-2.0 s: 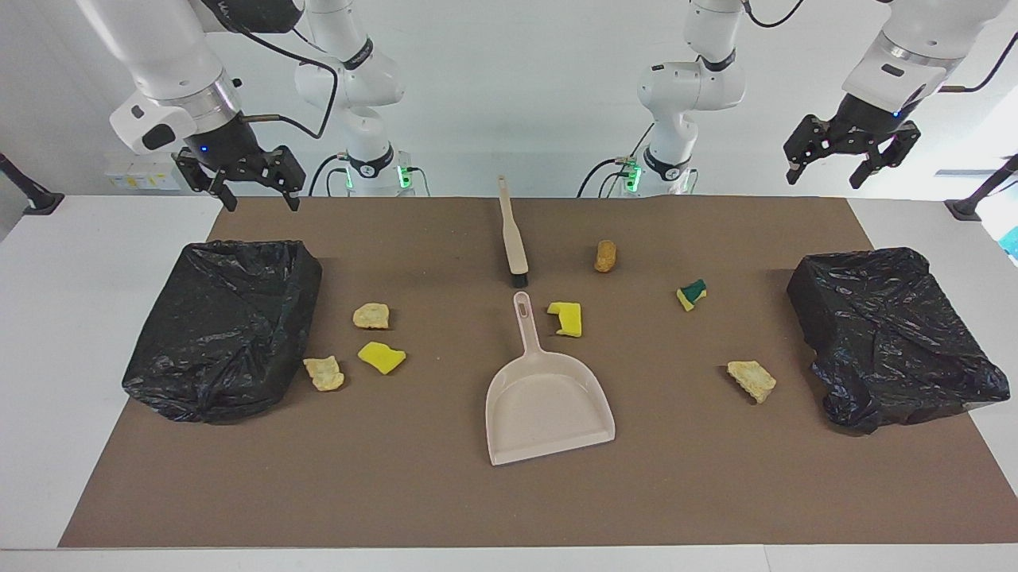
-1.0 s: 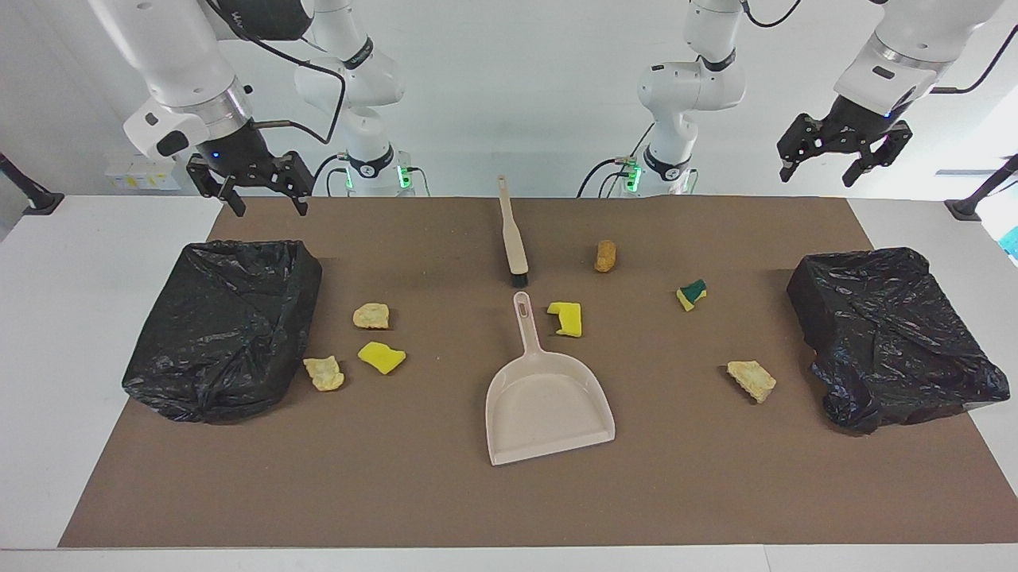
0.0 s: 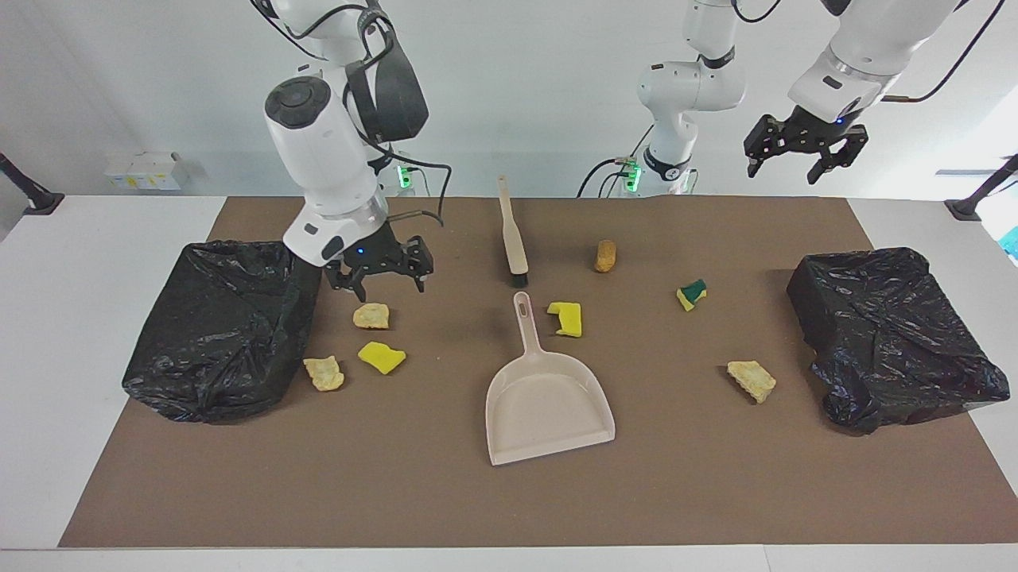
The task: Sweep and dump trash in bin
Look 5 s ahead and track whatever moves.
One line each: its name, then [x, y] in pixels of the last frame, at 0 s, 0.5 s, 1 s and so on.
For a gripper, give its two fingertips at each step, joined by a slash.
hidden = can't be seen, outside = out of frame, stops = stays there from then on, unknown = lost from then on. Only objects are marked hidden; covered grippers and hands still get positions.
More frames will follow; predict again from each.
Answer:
beige dustpan: [547, 397] [547, 397] [547, 397] [547, 397] [540, 400] [509, 404] [470, 395] [476, 395] [477, 395] [479, 385] [471, 367]
robot's left gripper: [745, 178]/[800, 183] [699, 190]/[751, 193] [657, 201]/[706, 203] [634, 207]/[681, 208] [622, 209]/[665, 210] [605, 204]/[630, 205] [556, 191]/[585, 190] [507, 197]/[536, 195] [496, 200]/[524, 199] stops
robot's right gripper: [391, 309]/[442, 300] [468, 320]/[516, 312] [502, 340]/[546, 332] [504, 332]/[533, 326] [504, 330]/[521, 326] [461, 334]/[465, 332] [439, 324]/[443, 322] [442, 336]/[452, 332] [437, 333]/[453, 325] [429, 318]/[443, 310] [390, 319]/[399, 307]

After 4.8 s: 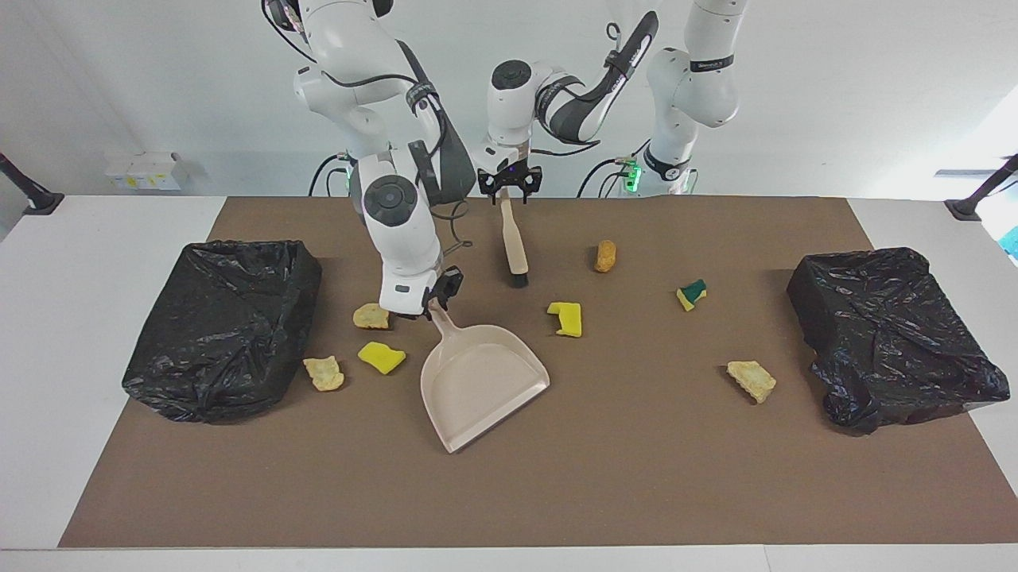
beige dustpan: [479, 377] [458, 353] [449, 326] [433, 322] [424, 321] [427, 322] [450, 323] [464, 321] [463, 315] [461, 310] [459, 305]
beige hand brush: [514, 240] [514, 240] [514, 240] [519, 242] [524, 243] [571, 241] [674, 253] [753, 279] [800, 335] [803, 365] [776, 373]
pale bread piece: [751, 380] [751, 380] [751, 380] [751, 380] [751, 380] [751, 380] [751, 380] [751, 380] [751, 380] [751, 380] [731, 375]
robot's left gripper: [493, 203]/[521, 202] [494, 203]/[522, 203] [500, 206]/[518, 206] [505, 204]/[516, 204] [532, 202]/[543, 200] [586, 195]/[597, 192] [654, 207]/[665, 202] [737, 237]/[749, 234] [781, 302]/[796, 302] [798, 328]/[813, 328] [746, 311]/[759, 313]
robot's right gripper: [403, 316]/[415, 305] [379, 323]/[383, 308] [374, 321]/[375, 306] [374, 318]/[374, 304] [354, 326]/[353, 312] [363, 326]/[363, 312] [404, 322]/[404, 309] [398, 316]/[398, 302] [397, 311]/[397, 298] [396, 308]/[397, 295] [395, 302]/[395, 289]

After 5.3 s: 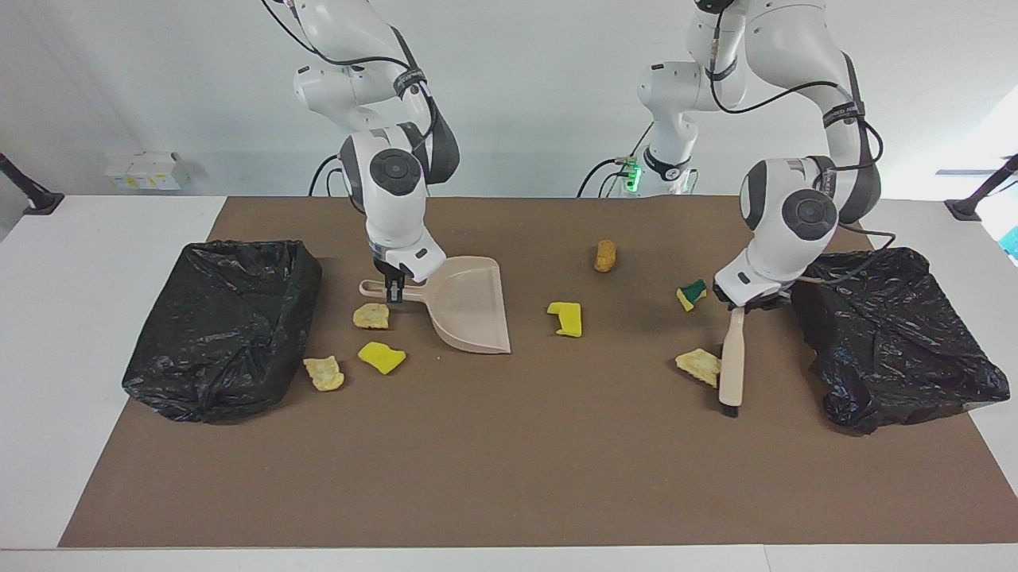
beige hand brush: [733, 359] [629, 313] [645, 285] [673, 273] [708, 262] [669, 272] [625, 277] [613, 253] [610, 229] [608, 228] [604, 236]
green and yellow sponge piece: [692, 294] [692, 294] [692, 294] [692, 294] [692, 294] [663, 307] [632, 315] [615, 296] [607, 275] stops
pale bread piece: [700, 367] [595, 329] stops
robot's left gripper: [696, 295]/[709, 298] [637, 258]/[649, 263] [664, 223]/[676, 225] [679, 217]/[691, 214] [686, 221]/[696, 216] [643, 240]/[652, 235] [575, 240]/[584, 235] [567, 204]/[576, 199] [588, 187]/[596, 179] [572, 194]/[579, 187] [564, 216]/[571, 210]

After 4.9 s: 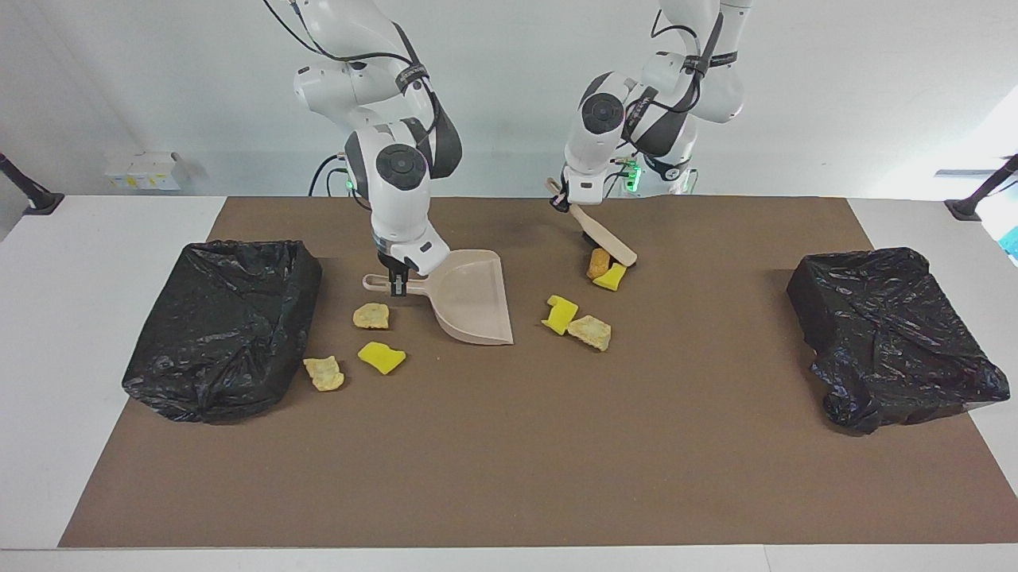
beige hand brush: [604, 234] [599, 250] [581, 264] [539, 251] [509, 247] [542, 268] [593, 296] [634, 318] [610, 318] [546, 292] [512, 277]
yellow sponge piece: [560, 313] [559, 314] [553, 315] [533, 317] [527, 318] [527, 318] [527, 318] [527, 318] [527, 318] [483, 284] [467, 272]
green and yellow sponge piece: [609, 276] [600, 290] [563, 301] [477, 293] [452, 295] stops
brown nugget: [598, 264] [586, 273] [558, 282] [510, 275] [483, 271] [506, 266] [525, 264] stops
pale bread piece: [589, 332] [589, 332] [589, 332] [589, 332] [589, 332] [589, 332] [589, 332] [589, 332] [576, 329] [517, 298] [491, 285]
robot's left gripper: [564, 211]/[571, 205] [565, 230]/[574, 226] [561, 230]/[572, 229] [536, 212]/[546, 214] [511, 201]/[521, 205] [541, 229]/[552, 231] [605, 259]/[617, 260] [671, 283]/[683, 285] [617, 272]/[629, 275] [554, 246]/[565, 250] [522, 233]/[532, 238]

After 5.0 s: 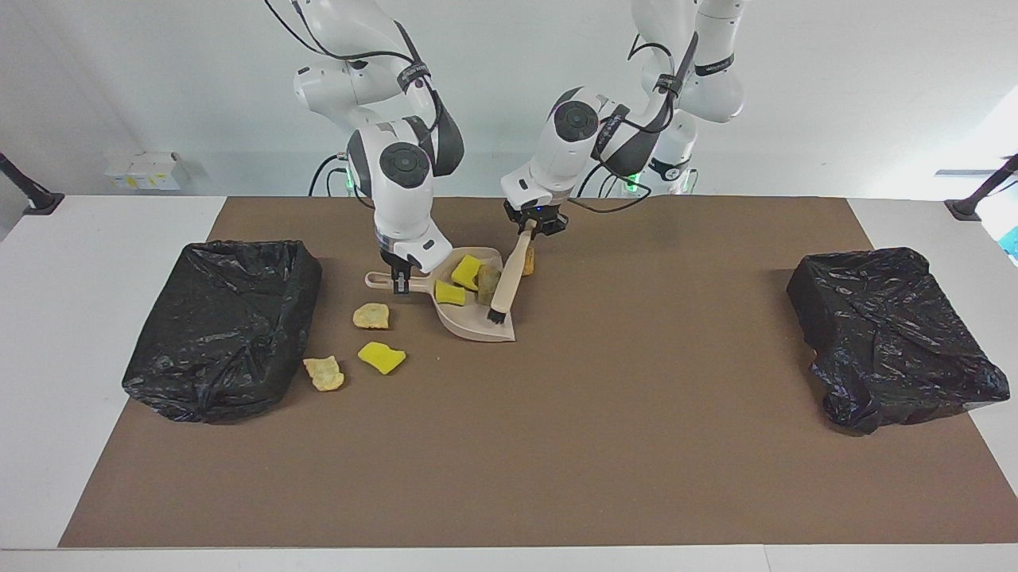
beige hand brush: [511, 276] [521, 263] [538, 247] [545, 229] [529, 233] [513, 250] [491, 252] [478, 240] [480, 230] [490, 222] [516, 216]
brown nugget: [525, 261] hidden [523, 261] [523, 261] [521, 263] [506, 282] [492, 292] stops
pale bread piece: [490, 284] [490, 284] [490, 284] [490, 284] [489, 285] [481, 294] [472, 307] [467, 309] stops
robot's left gripper: [521, 233]/[531, 237] [510, 225]/[521, 227] [514, 203]/[525, 200] [514, 195]/[522, 189] [492, 205]/[500, 200] [475, 223]/[483, 219] [461, 218]/[470, 216] [454, 200]/[464, 199] [461, 184]/[471, 184] [484, 178]/[494, 178] [506, 175]/[517, 174]

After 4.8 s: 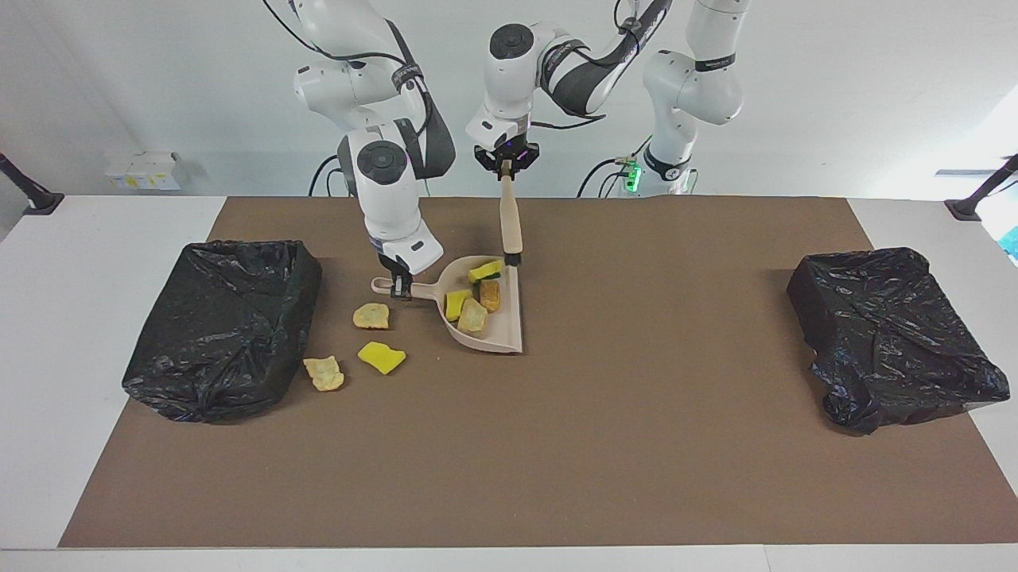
beige dustpan: [469, 302] [455, 302] [445, 299] [419, 294] [342, 292] [281, 286] [234, 281] [192, 287] [169, 293] [145, 285] [122, 276]
yellow sponge piece: [485, 270] [473, 269] [463, 267] [435, 261] [362, 257] [303, 250] [257, 247] [220, 256] [214, 273] [216, 286] [208, 290]
green and yellow sponge piece: [456, 304] [442, 304] [433, 302] [404, 299] [327, 296] [265, 289] [216, 283] [175, 287] [175, 295] stops
brown nugget: [490, 294] [477, 294] [468, 291] [439, 286] [365, 283] [304, 277] [257, 273] [223, 281] [244, 287] [262, 280] [259, 280]
pale bread piece: [472, 316] [458, 316] [450, 315] [422, 311] [343, 309] [279, 304] [230, 297] [193, 304] [219, 320] [253, 324] [253, 324]
robot's left gripper: [500, 178]/[511, 177] [510, 175]/[521, 174] [511, 186]/[521, 184] [516, 187]/[526, 186] [516, 188]/[527, 186] [507, 200]/[539, 196] [553, 214]/[595, 210] [616, 218]/[660, 213] [709, 223]/[761, 227] [743, 218]/[797, 220] [752, 215]/[808, 215]
robot's right gripper: [406, 299]/[408, 286] [389, 300]/[391, 287] [364, 298]/[365, 284] [319, 300]/[321, 286] [249, 294]/[252, 280] [191, 285]/[196, 271] [105, 272]/[112, 259] [76, 267]/[85, 253] [74, 262]/[83, 247] [51, 249]/[59, 233] [24, 218]/[35, 203]

